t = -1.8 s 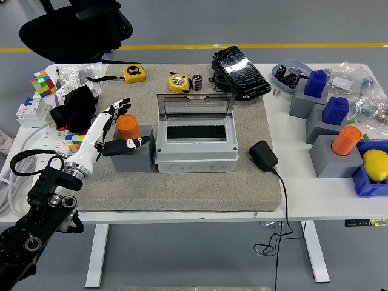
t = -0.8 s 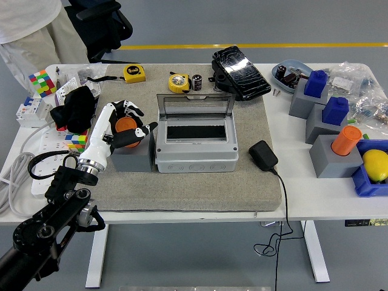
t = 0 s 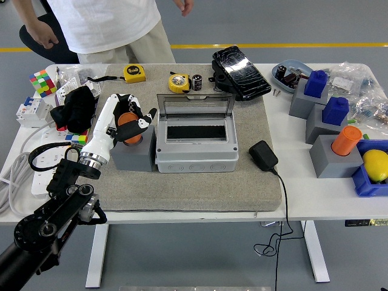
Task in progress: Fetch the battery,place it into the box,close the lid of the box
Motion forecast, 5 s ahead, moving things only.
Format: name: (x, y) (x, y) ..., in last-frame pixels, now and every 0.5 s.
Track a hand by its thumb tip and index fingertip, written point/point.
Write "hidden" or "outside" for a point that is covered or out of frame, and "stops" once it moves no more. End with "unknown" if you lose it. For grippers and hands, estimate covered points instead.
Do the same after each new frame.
orange cylindrical battery: (129, 127) (156, 125) (180, 126) (195, 129) (196, 128) (187, 128) (187, 129) (192, 129) (193, 130) (192, 133) (190, 135)
left robot hand: (156, 109)/(142, 118) (180, 124)/(169, 122) (201, 138)/(192, 128) (215, 146)/(207, 132) (223, 143)/(212, 127) (229, 136)/(205, 123) (233, 132)/(208, 122) (241, 128)/(218, 119) (245, 126)/(222, 118) (250, 123)/(228, 115) (252, 121)/(234, 113)
human hand on the left: (58, 42)/(51, 47) (99, 30)/(94, 35) (120, 24)/(116, 28) (113, 27)/(109, 32) (111, 31)/(108, 36) (109, 32)/(106, 37) (110, 33)/(107, 38) (111, 34)/(108, 39) stops
human hand on the right: (182, 9)/(184, 15) (208, 65)/(223, 82) (223, 104)/(242, 125) (222, 111)/(236, 129) stops

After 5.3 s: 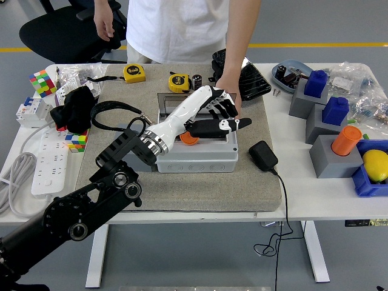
orange cylindrical battery: (190, 135) (190, 134) (190, 132) (189, 134) (187, 135) (183, 129) (184, 130) (197, 133) (208, 136) stops
left robot hand: (251, 121)/(236, 114) (202, 139)/(195, 123) (202, 147)/(195, 131) (212, 147)/(203, 131) (215, 148)/(207, 133) (195, 143)/(187, 129) (178, 134)/(170, 121) (168, 121)/(160, 109) (188, 109)/(179, 96) (221, 97)/(212, 79) (228, 118)/(221, 96)
human hand on the left: (112, 36)/(109, 41) (117, 32)/(114, 39) outside outside (104, 37)/(103, 44) (97, 39)/(96, 44) (94, 38)/(92, 43) (93, 38)/(90, 42) (94, 39)/(91, 44) (94, 40)/(92, 45) (95, 42)/(93, 47)

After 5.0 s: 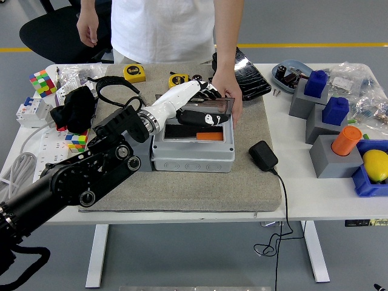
transparent box lid: (195, 106) (194, 115) (193, 127) stops
left robot hand: (228, 118)/(221, 96) (227, 131)/(219, 109) (221, 129)/(209, 109) (155, 79)/(148, 65) (89, 63)/(81, 56) (67, 61)/(61, 56) (66, 59)/(59, 55) (80, 63)/(74, 60) (83, 65)/(79, 61) stops
human hand on the left: (95, 42)/(93, 47) (97, 40)/(94, 45) (104, 25)/(101, 29) (76, 15)/(75, 18) outside outside outside outside outside outside outside
human hand on the right: (221, 109)/(235, 127) (222, 110)/(235, 128) (221, 110)/(235, 127) (174, 41)/(174, 57) outside outside outside outside outside outside outside

